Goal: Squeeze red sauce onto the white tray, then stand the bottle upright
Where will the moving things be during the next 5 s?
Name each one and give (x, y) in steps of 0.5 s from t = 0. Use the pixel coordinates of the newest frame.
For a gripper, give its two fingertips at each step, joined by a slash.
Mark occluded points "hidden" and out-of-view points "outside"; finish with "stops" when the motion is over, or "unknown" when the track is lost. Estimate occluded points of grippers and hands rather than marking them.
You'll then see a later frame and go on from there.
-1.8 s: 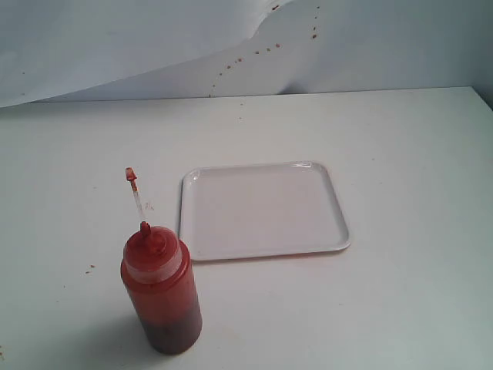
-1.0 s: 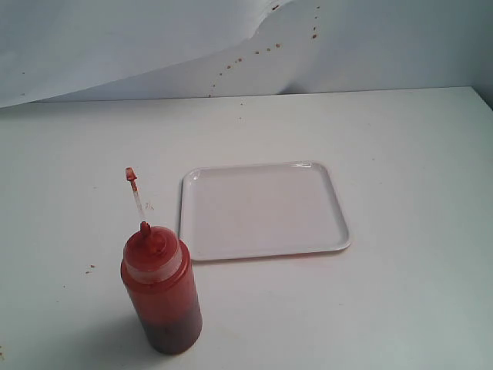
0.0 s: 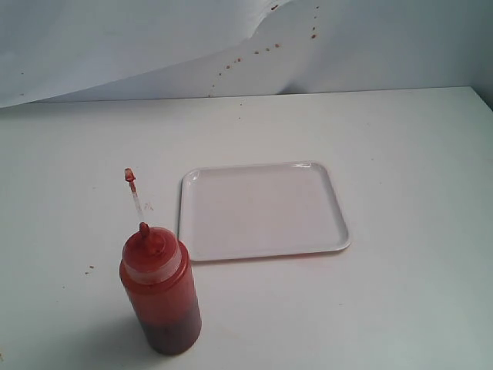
robot's left gripper: outside (27, 261)/(27, 261) (95, 322)/(95, 322) (124, 360)/(124, 360) (126, 353)/(126, 354) (122, 326)/(122, 326) (123, 325)/(123, 325) (105, 293)/(140, 332) (88, 298)/(133, 328) (107, 296)/(154, 343) (157, 278)/(194, 330)

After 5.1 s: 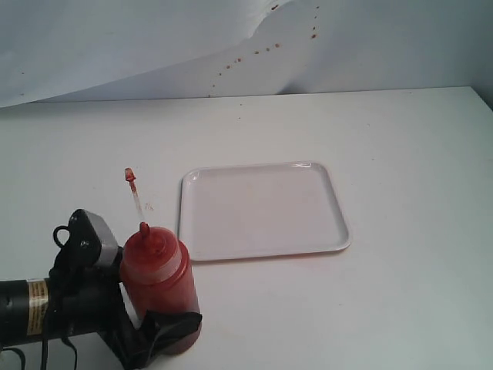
red sauce squeeze bottle: (161, 291) (173, 264) (174, 263) (178, 257) (176, 250) (175, 248) (173, 242) (132, 129) (176, 46) (170, 86) (184, 115)
robot's left gripper: (165, 268)/(200, 321) (158, 257)/(187, 318) (169, 249)/(196, 312) (180, 245)/(210, 305) (184, 252)/(204, 291) (184, 251)/(204, 291) (180, 240)/(198, 283) (140, 129)/(171, 174) (142, 56)/(173, 107) (122, 99)/(134, 151) (170, 84)/(151, 128)
robot's right gripper: outside outside outside outside outside outside outside outside outside (443, 35)/(443, 35) (342, 118)/(401, 79)

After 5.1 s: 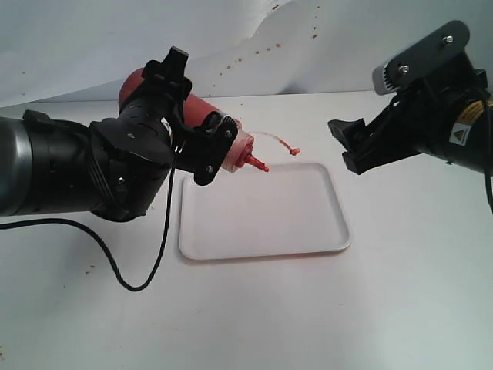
red sauce squeeze bottle: (187, 120) (195, 119) (212, 126) (207, 122) (213, 126) (219, 122) (222, 120) (222, 119) (221, 117) (221, 116) (215, 112)
robot's left gripper: (173, 77)/(154, 121) (204, 79)/(175, 119) (212, 79)/(179, 117) (206, 76)/(172, 114) (213, 81)/(179, 118) (213, 71)/(180, 110) (222, 76)/(189, 115) (222, 76)/(189, 115) (222, 74)/(188, 113) (222, 73)/(189, 112) (215, 75)/(184, 115)
robot's right gripper: (333, 126)/(391, 87) (277, 144)/(326, 92) (271, 159)/(319, 109) (229, 190)/(264, 132) (234, 189)/(262, 128) (223, 170)/(253, 111) (224, 161)/(249, 119) (224, 159)/(250, 118) (221, 162)/(256, 110) (225, 154)/(251, 116) (219, 166)/(259, 107)

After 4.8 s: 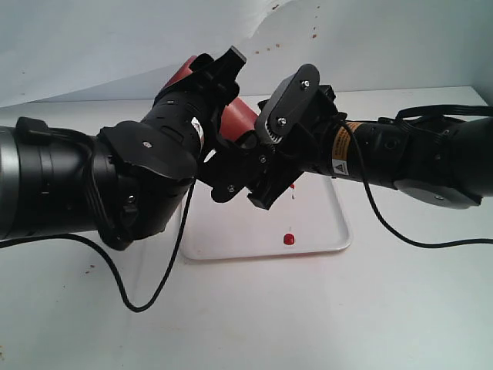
red sauce squeeze bottle: (222, 117) (204, 104) (188, 71) (158, 35) (128, 56) (149, 98) (191, 133) (232, 169) (239, 173) (239, 173) (247, 185)
robot's left gripper: (222, 74)/(189, 112) (195, 67)/(173, 114) (151, 44)/(162, 100) (98, 13)/(146, 68) (80, 94)/(139, 124) (128, 131)/(179, 168) (169, 167)/(211, 219) (207, 209)/(235, 292) (206, 206)/(235, 290) (206, 206)/(234, 290) (198, 187)/(242, 311)
robot's right gripper: (221, 163)/(257, 109) (225, 151)/(269, 91) (239, 58)/outside outside (335, 21)/outside (276, 103)/(362, 67) (196, 222)/(279, 133) (191, 188)/(258, 119) (193, 183)/(254, 121) (193, 183)/(254, 121) (201, 199)/(258, 140)

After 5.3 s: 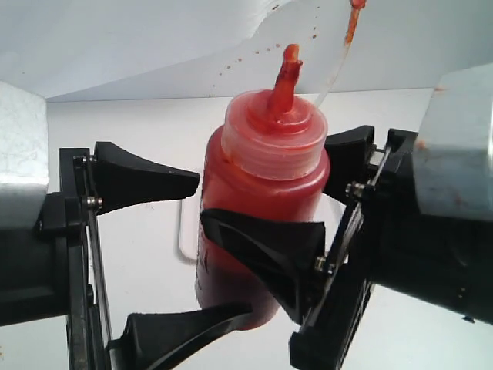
red sauce squeeze bottle: (260, 203) (237, 248) (189, 289) (181, 307) (184, 317) stops
robot's left gripper: (198, 186)/(242, 312) (173, 187)/(222, 295) (18, 145)/(107, 194) outside/(87, 185) outside/(86, 184) outside/(87, 182) (22, 113)/(27, 114) outside outside outside outside
robot's right gripper: (208, 209)/(263, 146) (198, 277)/(239, 218) (151, 304)/(189, 252) (142, 324)/(177, 270) (120, 339)/(172, 247) (87, 230)/(174, 113) outside outside stops

